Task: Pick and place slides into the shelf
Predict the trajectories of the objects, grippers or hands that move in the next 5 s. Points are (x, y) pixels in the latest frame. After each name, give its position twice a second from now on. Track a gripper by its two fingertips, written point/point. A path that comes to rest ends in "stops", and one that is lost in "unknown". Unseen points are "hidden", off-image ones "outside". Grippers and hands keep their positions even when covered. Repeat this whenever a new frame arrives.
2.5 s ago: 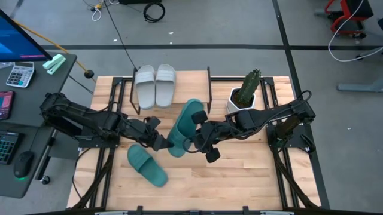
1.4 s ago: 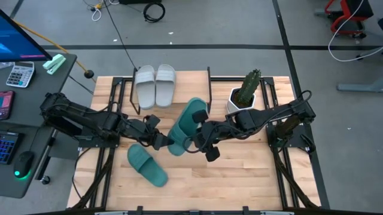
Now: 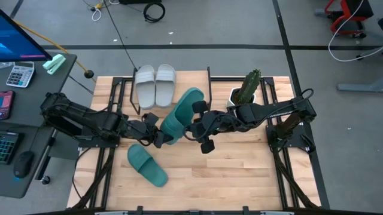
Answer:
green slide sandal: (182, 116) (182, 114) (182, 111) (178, 101) (185, 98) (192, 94) (190, 92) (188, 90) (187, 93) stops
robot's left gripper: (171, 136)/(174, 138) (172, 134)/(173, 134) (172, 131)/(173, 132) (174, 123)/(175, 123) (188, 113)/(188, 113) (196, 115)/(197, 115) (192, 114)/(193, 114) (190, 110)/(192, 109) (188, 113)/(189, 113) (187, 113)/(188, 112) (189, 115)/(190, 115)
robot's right gripper: (186, 129)/(186, 129) (186, 130)/(186, 129) (191, 134)/(189, 125) (206, 127)/(204, 113) (219, 130)/(219, 118) (225, 139)/(225, 128) stops

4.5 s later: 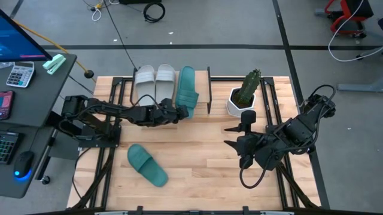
robot's left gripper: (187, 113)/(188, 112) (189, 115)/(190, 115) (187, 113)/(188, 113) (187, 112)/(189, 111) (188, 112)/(190, 111) (189, 110)/(192, 109) (186, 107)/(187, 107) (181, 108)/(182, 107) (182, 107)/(185, 106) stops
robot's right gripper: (225, 141)/(225, 130) (224, 141)/(225, 130) (224, 141)/(224, 130) (224, 141)/(224, 130) (224, 141)/(224, 130) (224, 141)/(224, 130) (221, 147)/(221, 136) stops

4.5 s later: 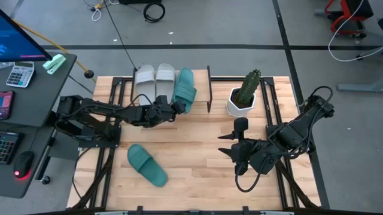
robot's left gripper: (183, 106)/(186, 104) (181, 107)/(186, 104) (181, 108)/(187, 105) (184, 107)/(190, 103) (185, 107)/(191, 103) (186, 109)/(192, 105) (184, 112)/(190, 107) (185, 113)/(192, 109) (184, 116)/(191, 113) (184, 114)/(190, 111) (175, 115)/(182, 112)

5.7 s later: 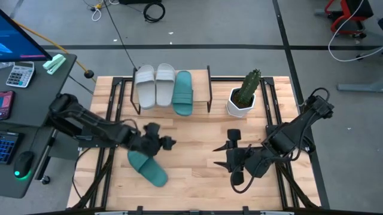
green slide sandal: (147, 165) (147, 165) (147, 165) (147, 165) (147, 165) (147, 165) (147, 165) (147, 164) (148, 164) (155, 169) (160, 174)
robot's left gripper: (171, 141)/(177, 141) (154, 161)/(159, 162) (148, 169)/(151, 170) (141, 161)/(143, 162) (138, 159)/(142, 163) (139, 158)/(145, 163) (140, 160)/(146, 164) (141, 159)/(147, 163) (141, 159)/(141, 159) (150, 159)/(150, 160) (163, 161)/(163, 162)
robot's right gripper: (214, 162)/(214, 151) (211, 168)/(210, 158) (210, 169)/(209, 158) (209, 166)/(208, 155) (209, 166)/(208, 155) (209, 167)/(208, 157) (209, 169)/(209, 158) (209, 169)/(208, 158) (209, 168)/(208, 157) (207, 164)/(207, 154) (207, 164)/(207, 153)

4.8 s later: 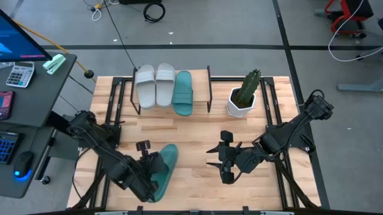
green slide sandal: (162, 173) (157, 176) (152, 179) (150, 179) (151, 179) (152, 178) (153, 176) (153, 174) (156, 166) (162, 140) (179, 109)
robot's left gripper: (159, 161)/(159, 161) (162, 164)/(162, 164) (151, 166)/(151, 167) (153, 163)/(153, 163) (154, 163)/(154, 163) (156, 160)/(156, 161) (157, 160)/(157, 161) (157, 160)/(157, 160) (157, 149)/(156, 154) (150, 140)/(150, 141) (146, 131)/(146, 132)
robot's right gripper: (207, 164)/(207, 153) (204, 172)/(202, 160) (200, 168)/(198, 156) (196, 172)/(190, 156) (189, 171)/(185, 158) (187, 169)/(184, 158) (187, 167)/(184, 158) (186, 164)/(185, 161) (188, 158)/(188, 154) (190, 144)/(190, 141) (201, 118)/(201, 116)

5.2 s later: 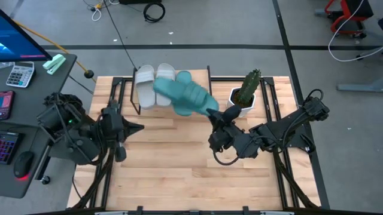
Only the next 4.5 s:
green slide sandal: (186, 96) (193, 85) (198, 78) (201, 73) (204, 74) (207, 85) (213, 87) (209, 84) (208, 83) (206, 83)
robot's right gripper: (206, 111)/(207, 109) (215, 99)/(217, 97) (208, 98)/(209, 97) (210, 90)/(211, 88) (213, 91)/(214, 89) (221, 99)/(222, 97) (221, 101)/(222, 99) (218, 96)/(219, 94) (217, 96)/(218, 94) (215, 95)/(215, 93)

